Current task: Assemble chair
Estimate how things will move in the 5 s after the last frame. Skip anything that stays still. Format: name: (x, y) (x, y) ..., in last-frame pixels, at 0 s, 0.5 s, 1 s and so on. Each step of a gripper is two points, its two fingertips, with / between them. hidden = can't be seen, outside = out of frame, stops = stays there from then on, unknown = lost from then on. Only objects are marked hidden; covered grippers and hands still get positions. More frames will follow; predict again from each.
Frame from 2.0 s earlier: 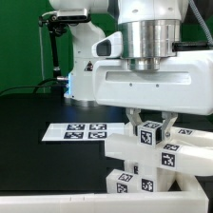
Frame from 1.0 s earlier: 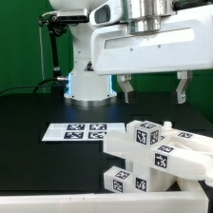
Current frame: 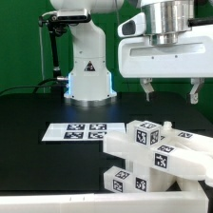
gripper: (156, 101)/(189, 102) (151, 109)/(183, 110) (145, 111)/(177, 111) (133, 117)/(162, 114) (129, 122)/(156, 119) (124, 131)/(151, 129) (130, 134)/(157, 132) (131, 134)/(157, 132) (128, 137)/(155, 134) (125, 139)/(151, 137) (133, 138)/(145, 137)

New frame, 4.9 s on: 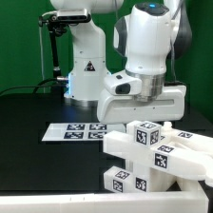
white tagged cube nut: hidden (148, 125) (152, 101) (153, 101) (155, 103) (158, 106) (160, 110) (160, 111) (167, 113) stops
gripper: (133, 138)/(145, 137) (136, 133)/(147, 132) (143, 102)/(156, 100) (141, 106)/(155, 104) (148, 105)/(163, 102) (147, 106)/(161, 103) (148, 111)/(161, 108) (149, 111)/(161, 108) (154, 113)/(166, 110) (155, 113)/(167, 110) (153, 115)/(166, 112)

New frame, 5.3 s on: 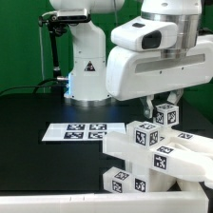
white tagged cube nut: (147, 135) (147, 135) (146, 135) (146, 135) (146, 135) (146, 135) (146, 135) (145, 135) (142, 135) (141, 135) (140, 135)
white tagged cube nut: (167, 115) (168, 116) (167, 119) (166, 120) (166, 120) (166, 120) (166, 120) (164, 120) (162, 120) (161, 121) (158, 120)
white chair assembly: (161, 158) (161, 158) (161, 158) (160, 158) (160, 158) (160, 158) (160, 158) (159, 158) (157, 158) (156, 158) (155, 158)
gripper: (154, 115)/(166, 112) (155, 117)/(168, 113) (153, 120)/(166, 116) (153, 121)/(166, 117) (144, 123)/(173, 115) (146, 121)/(176, 114) (146, 122)/(177, 116) (147, 124)/(173, 119) (153, 124)/(167, 121) (152, 123)/(167, 122) (151, 124)/(167, 126)

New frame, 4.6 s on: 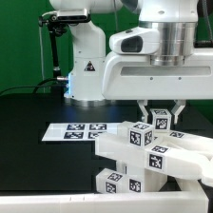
white tagged cube nut: (141, 135) (139, 134) (139, 135) (139, 135) (139, 135) (139, 135) (139, 134) (138, 135) stops
white tagged cube nut: (161, 121) (157, 120) (158, 120) (158, 120) (158, 120) (158, 120) (158, 120) (156, 121) stops
white chair assembly: (156, 158) (154, 157) (154, 157) (154, 157) (154, 157) (154, 157) (153, 157) (153, 158) stops
gripper: (152, 123)/(168, 123) (151, 124)/(167, 126) (145, 122)/(175, 128) (140, 123)/(178, 126) (140, 124)/(176, 122) (140, 128)/(171, 122) (149, 126)/(162, 124) (147, 126)/(162, 125) (148, 125)/(163, 126) (149, 125)/(162, 127) (143, 124)/(168, 130)

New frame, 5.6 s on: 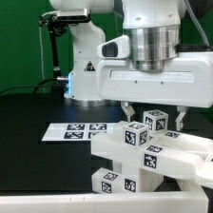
white tagged cube nut: (136, 135) (136, 135) (136, 135) (136, 135) (135, 135) (135, 135) (132, 134) (127, 132) stops
gripper: (138, 125)/(173, 129) (137, 126)/(175, 125) (137, 127)/(172, 123) (139, 127)/(165, 123) (146, 126)/(159, 124) (143, 125)/(159, 125) (145, 124)/(160, 126) (149, 123)/(161, 127) (152, 122)/(165, 127) (143, 122)/(175, 127) (141, 124)/(179, 125)

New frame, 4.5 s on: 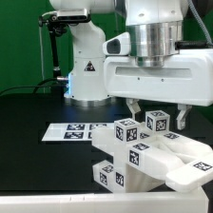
white tagged cube nut: (157, 122) (157, 122) (157, 122) (157, 122) (154, 122) (153, 122) (154, 122) stops
gripper: (143, 122)/(175, 127) (141, 124)/(179, 125) (140, 126)/(176, 124) (150, 125)/(165, 124) (145, 124)/(161, 125) (148, 124)/(161, 126) (150, 123)/(161, 126) (141, 121)/(173, 127) (136, 122)/(174, 124) (136, 125)/(172, 122) (143, 124)/(164, 123)

